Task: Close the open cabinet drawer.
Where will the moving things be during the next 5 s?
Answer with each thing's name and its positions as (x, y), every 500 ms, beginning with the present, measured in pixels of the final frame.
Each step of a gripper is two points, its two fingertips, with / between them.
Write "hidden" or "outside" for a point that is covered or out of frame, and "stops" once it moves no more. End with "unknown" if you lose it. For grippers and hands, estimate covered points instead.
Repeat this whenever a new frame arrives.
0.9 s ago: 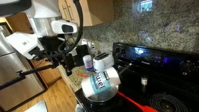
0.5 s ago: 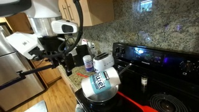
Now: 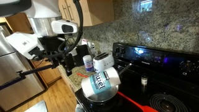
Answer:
black robot gripper: (70, 75)/(57, 66) (70, 74)/(57, 66) (69, 70)/(56, 62) (69, 62)/(55, 55) (67, 39)/(53, 32) outside outside outside outside outside outside

